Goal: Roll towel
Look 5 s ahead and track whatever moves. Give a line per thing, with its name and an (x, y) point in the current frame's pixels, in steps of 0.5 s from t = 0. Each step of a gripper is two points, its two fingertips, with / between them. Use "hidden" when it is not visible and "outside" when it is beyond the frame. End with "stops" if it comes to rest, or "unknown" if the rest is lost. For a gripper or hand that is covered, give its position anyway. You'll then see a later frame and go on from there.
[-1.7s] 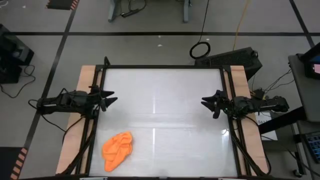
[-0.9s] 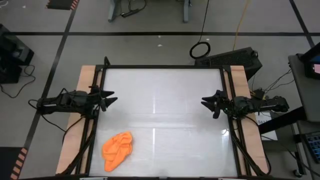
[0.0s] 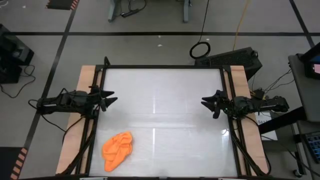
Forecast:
robot's left gripper: (115, 93)/(118, 98) (115, 92)/(118, 98) (115, 92)/(118, 99) (115, 92)/(118, 99) (116, 92)/(118, 96) (117, 92)/(120, 97) (123, 102)/(124, 107) (129, 113)/(128, 120) (130, 124)/(128, 133) (125, 133)/(124, 144) (125, 139)/(124, 150)

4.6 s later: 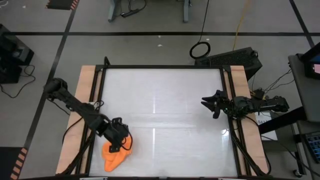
orange towel: (117, 150) (117, 150) (119, 150) (123, 147) (127, 145) (135, 140) (142, 136) (148, 132) (152, 131) (155, 131) (165, 131)
robot's left gripper: (124, 133)/(124, 144) (124, 139)/(124, 151) (122, 141)/(123, 148) (125, 145)/(125, 145) (133, 140)/(133, 140) (137, 134)/(137, 134) (143, 130)/(143, 130) (150, 127)/(149, 127) (152, 126)/(152, 126) (155, 127)/(155, 127) (169, 127)/(169, 127)

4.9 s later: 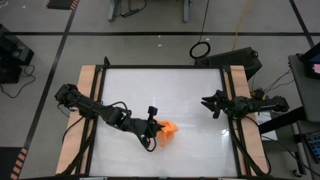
orange towel: (165, 131) (167, 129) (165, 124) (164, 120) (164, 113) (163, 112) (162, 111) (161, 111) (164, 111) (169, 119) (172, 125)
robot's left gripper: (166, 127)/(166, 128) (173, 123)/(173, 124) (169, 109)/(169, 109) (169, 101)/(169, 102) (167, 93)/(167, 94) (162, 89)/(162, 90) (158, 91)/(158, 92) (158, 93)/(158, 93) (156, 96)/(156, 96) (153, 113)/(153, 114) (150, 111)/(147, 119)
robot's right gripper: (201, 102)/(202, 99) (201, 102)/(202, 99) (200, 105)/(200, 102) (196, 116)/(196, 112) (192, 118)/(192, 114) (181, 118)/(181, 113) (174, 120)/(175, 115) (174, 121)/(174, 120) (181, 121)/(181, 121) (191, 122)/(191, 122) (192, 123)/(192, 123)

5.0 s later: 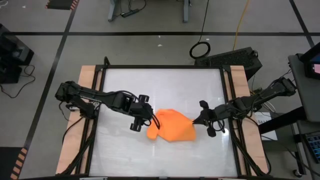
orange towel: (172, 125) (175, 128) (178, 124) (178, 123) (178, 123) (180, 119) (183, 117) (181, 114) (180, 111) (182, 109) (183, 109)
robot's left gripper: (150, 111)/(147, 119) (154, 121)/(151, 129) (154, 128)/(151, 135) (154, 136)/(151, 142) (156, 135)/(155, 138) (164, 119)/(164, 119) (171, 100)/(171, 100) (173, 94)/(173, 94) (174, 94)/(174, 94) (172, 95)/(172, 95) (170, 99)/(170, 99)
robot's right gripper: (192, 123)/(192, 123) (197, 126)/(197, 126) (200, 114)/(200, 114) (200, 111)/(200, 111) (200, 110)/(200, 109) (200, 109)/(204, 102) (191, 131)/(190, 125) (180, 146)/(179, 140) (168, 141)/(167, 135) (182, 119)/(183, 116) (182, 122)/(182, 118)

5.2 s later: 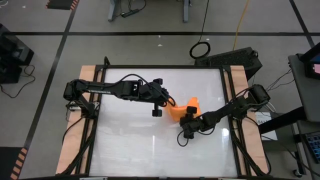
orange towel: (183, 109) (182, 109) (182, 109) (178, 109) (174, 109) (173, 107) (174, 112) (174, 122) (179, 113) (182, 112) (177, 120)
robot's left gripper: (170, 99)/(170, 99) (170, 100)/(170, 100) (167, 99)/(167, 99) (156, 100)/(156, 100) (154, 101)/(154, 101) (149, 93)/(149, 93) (147, 92)/(147, 92) (148, 85)/(148, 86) (150, 117)/(150, 117) (152, 82)/(152, 82) (146, 110)/(144, 114)
robot's right gripper: (181, 123)/(182, 119) (181, 119)/(181, 116) (182, 118)/(182, 118) (190, 126)/(190, 126) (200, 114)/(200, 114) (205, 101)/(205, 101) (204, 107)/(204, 107) (206, 100)/(206, 100) (206, 116)/(206, 116) (209, 90)/(209, 90) (200, 140)/(199, 138)

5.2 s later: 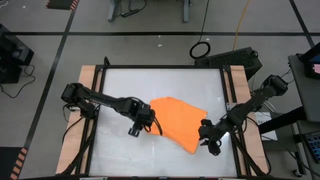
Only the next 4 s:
orange towel: (175, 123) (175, 123) (175, 123) (174, 123) (177, 118) (180, 113) stops
robot's left gripper: (146, 122)/(144, 128) (157, 105)/(157, 111) (160, 92)/(161, 98) (160, 95)/(161, 100) (162, 100)/(162, 100) (162, 86)/(162, 86) (165, 88)/(165, 94) (175, 85)/(175, 94) (174, 94)/(174, 96)
robot's right gripper: (201, 146)/(200, 141) (192, 128)/(193, 123) (196, 122)/(198, 118) (199, 118)/(201, 115) (200, 116)/(200, 116) (202, 101)/(202, 101) (199, 101)/(199, 101) (198, 106)/(198, 106) (199, 107)/(199, 107)

